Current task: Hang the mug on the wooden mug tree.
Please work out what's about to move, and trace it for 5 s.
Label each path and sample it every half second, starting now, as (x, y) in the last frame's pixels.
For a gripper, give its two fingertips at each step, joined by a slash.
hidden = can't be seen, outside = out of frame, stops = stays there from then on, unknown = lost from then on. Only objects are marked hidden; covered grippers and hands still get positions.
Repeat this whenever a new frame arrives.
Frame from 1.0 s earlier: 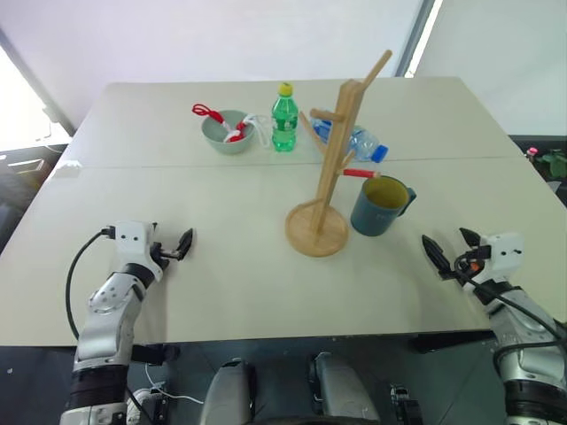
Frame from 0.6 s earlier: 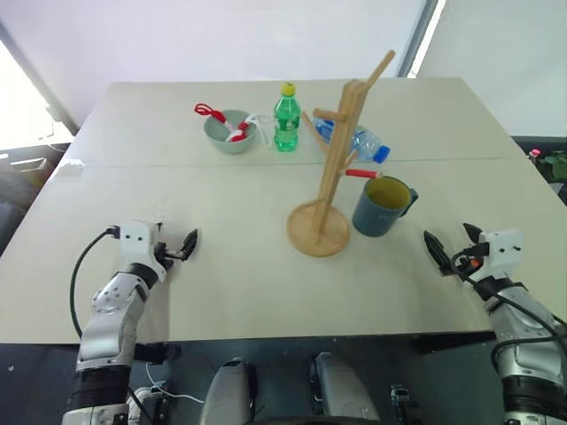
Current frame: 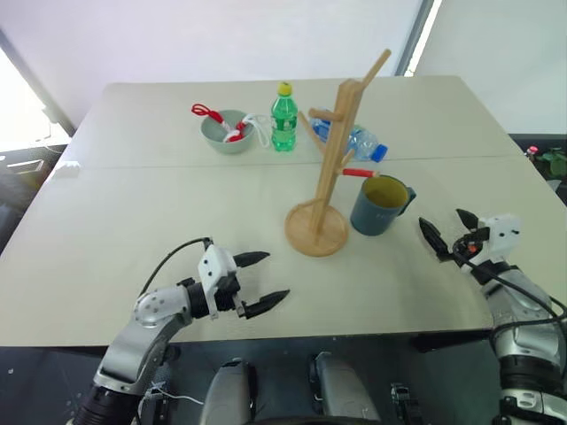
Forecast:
blue mug with yellow interior: (381, 205) (381, 205) (381, 205) (382, 216) (377, 241) (379, 218) (368, 209) (356, 208) (350, 209) stops
left gripper: (270, 254)/(291, 290) (278, 256)/(298, 294) (276, 253)/(297, 290) (275, 252)/(296, 288) (274, 242)/(293, 279) (278, 226)/(293, 264) (282, 212)/(297, 253) (285, 202)/(301, 248) (285, 200)/(302, 245) (286, 196)/(303, 241) (229, 194)/(258, 214)
right gripper: (419, 217)/(456, 209) (401, 208)/(433, 196) (397, 207)/(423, 190) (402, 208)/(409, 202) (397, 216)/(401, 207) (401, 183)/(405, 173) (386, 175)/(389, 163) (373, 174)/(377, 163) (360, 179)/(370, 143) (402, 166)/(422, 136) (409, 205)/(431, 195)

